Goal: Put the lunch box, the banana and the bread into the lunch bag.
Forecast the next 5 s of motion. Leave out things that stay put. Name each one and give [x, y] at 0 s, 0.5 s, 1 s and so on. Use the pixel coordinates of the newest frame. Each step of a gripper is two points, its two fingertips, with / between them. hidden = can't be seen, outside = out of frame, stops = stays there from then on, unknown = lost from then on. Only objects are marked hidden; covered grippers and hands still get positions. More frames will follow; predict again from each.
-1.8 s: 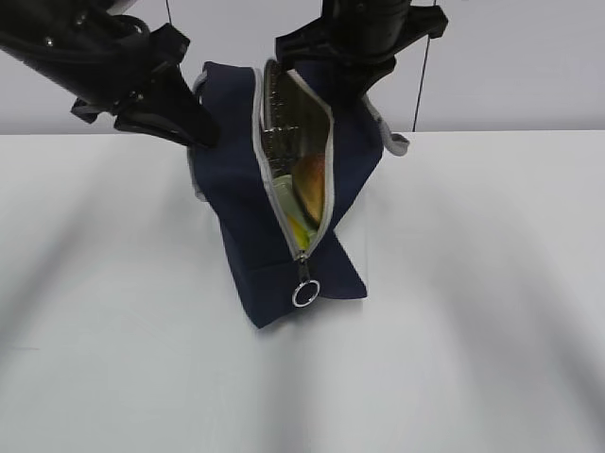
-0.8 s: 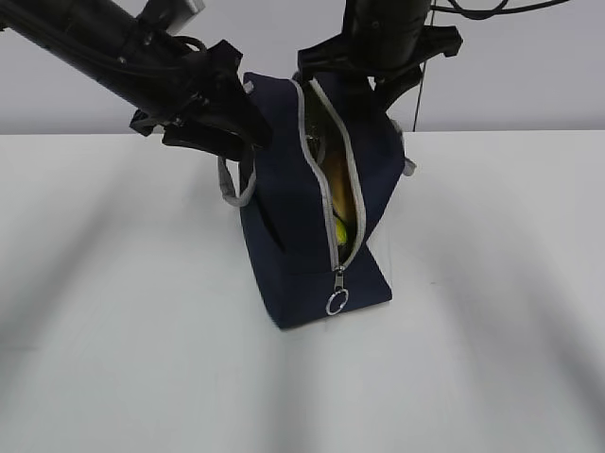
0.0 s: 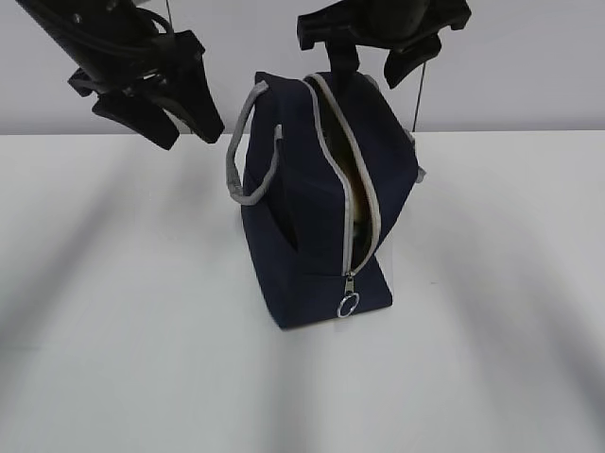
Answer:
robot's left gripper: [179, 143]/[217, 138] [140, 163]/[179, 165] [128, 164]/[168, 167] [101, 143]/[143, 146] [89, 135]/[132, 137] [69, 125]/[113, 127] [69, 125]/[113, 127] [69, 126]/[114, 126] [72, 126]/[116, 126] stops
robot's right gripper: [343, 91]/[388, 83] [334, 73]/[382, 62] [393, 82]/[435, 69] [423, 148]/[463, 134] [395, 189]/[431, 173] [355, 226]/[386, 206] [363, 309]/[392, 292] [364, 349]/[392, 336] [338, 341]/[374, 324] [313, 318]/[349, 302] [297, 338]/[331, 315]

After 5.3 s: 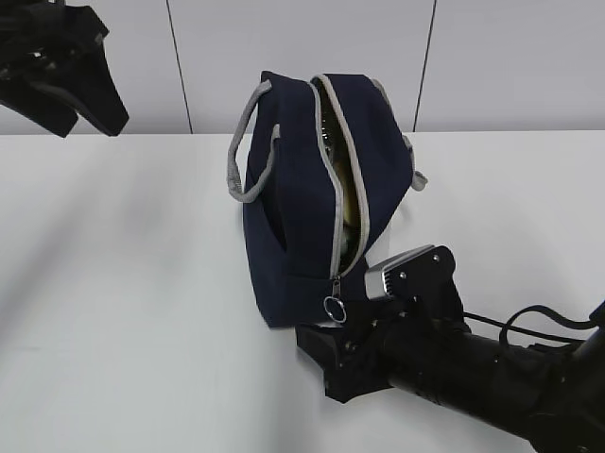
navy and white lunch bag: [319, 193] [319, 193] [319, 193] [319, 193] [319, 193] [316, 189] [308, 177] [304, 169] [302, 162] [301, 155] [299, 148]
robot's left gripper: [74, 126]/[118, 126] [74, 126]/[118, 126] [77, 126]/[118, 125] [82, 126]/[122, 125] [82, 126]/[122, 125] [82, 126]/[122, 125] [83, 126]/[123, 124] [96, 130]/[136, 129] [110, 135]/[147, 138] [184, 138]/[215, 140] [241, 130]/[269, 129]
robot's right gripper: [302, 334]/[337, 313] [311, 329]/[337, 315] [324, 319]/[337, 313] [332, 317]/[332, 317] [340, 314]/[340, 314] [350, 265]/[350, 265] [325, 189]/[325, 189] [305, 120]/[305, 120] [301, 73]/[301, 73] [301, 52]/[301, 52] [300, 44]/[300, 44]

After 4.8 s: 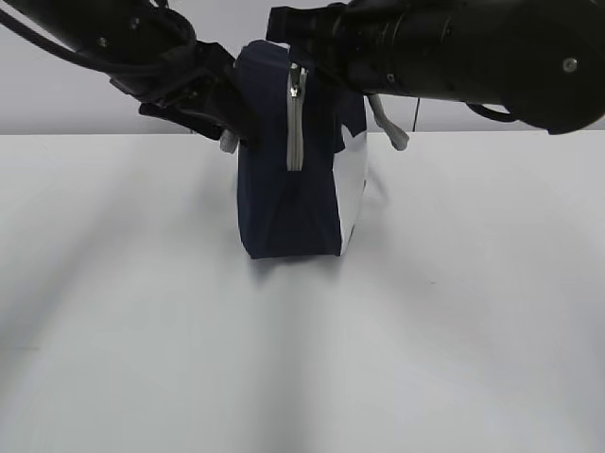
navy and white lunch bag: [300, 150] [297, 145] [285, 170] [282, 176] [271, 184] [269, 187] [270, 188] [283, 201] stops
robot's left gripper: [228, 130]/[257, 129] [257, 142]/[262, 142] [216, 188]/[216, 189] [200, 186]/[200, 187] [184, 192]/[185, 192] [181, 193]/[182, 193] [180, 190]/[181, 191] [171, 181]/[172, 181] [171, 181]/[172, 182] [174, 180]/[176, 182] [175, 180]/[177, 182]
robot's right gripper: [301, 51]/[301, 51] [299, 39]/[299, 39] [300, 57]/[300, 57] [335, 46]/[335, 46] [333, 46]/[333, 46] [347, 51]/[347, 51] [354, 61]/[354, 61] [358, 72]/[358, 72] [359, 81]/[359, 81] stops

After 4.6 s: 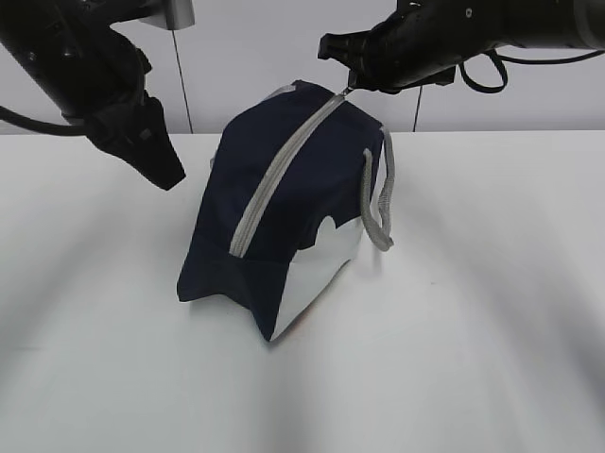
navy and white lunch bag: [284, 204] [284, 205] [284, 206] [285, 207] [285, 208] [283, 206] [279, 203] [264, 196] [245, 182] [235, 178] [233, 180]
robot's left gripper: [174, 180]/[176, 182] [175, 180]/[177, 182] [171, 178]/[181, 184] [172, 105]/[206, 114] [232, 72]/[266, 72] [264, 118]/[293, 117] [277, 130]/[278, 130] [257, 115]/[257, 115] [231, 74]/[232, 75] [224, 64]/[224, 64] [224, 64]/[224, 64]
robot's right gripper: [359, 81]/[359, 81] [358, 84]/[358, 84] [358, 81]/[358, 81] [357, 86]/[357, 86] [351, 87]/[351, 87] [349, 75]/[349, 75] [348, 71]/[348, 71] [347, 66]/[347, 66] [348, 74]/[348, 74] [346, 108]/[346, 108] [347, 111]/[347, 111]

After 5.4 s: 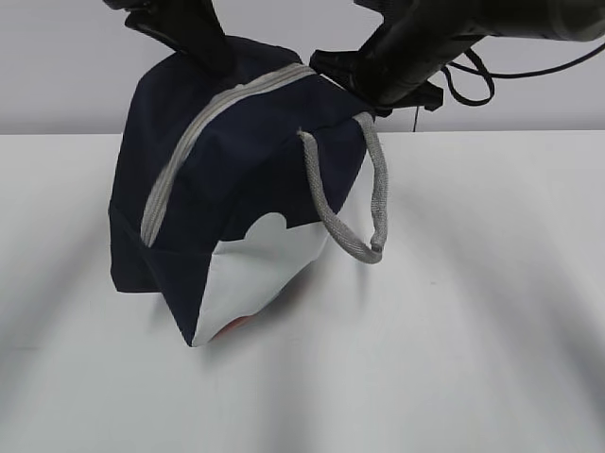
navy and white lunch bag: [232, 181] [233, 197] [239, 219] [239, 227] [240, 236] [242, 244] [244, 250] stops
robot's left gripper: [223, 65]/[224, 65] [228, 81]/[229, 81] [239, 124]/[239, 124] [221, 133]/[233, 135] [207, 131]/[242, 135] [195, 87]/[233, 87] [111, 99]/[152, 104] outside outside outside outside
robot's right gripper: [347, 112]/[349, 113] [339, 108]/[366, 112] [395, 99]/[426, 93] [399, 65]/[431, 59] [417, 34]/[452, 28] [451, 30]/[489, 23] [521, 65]/[564, 57] outside outside outside outside

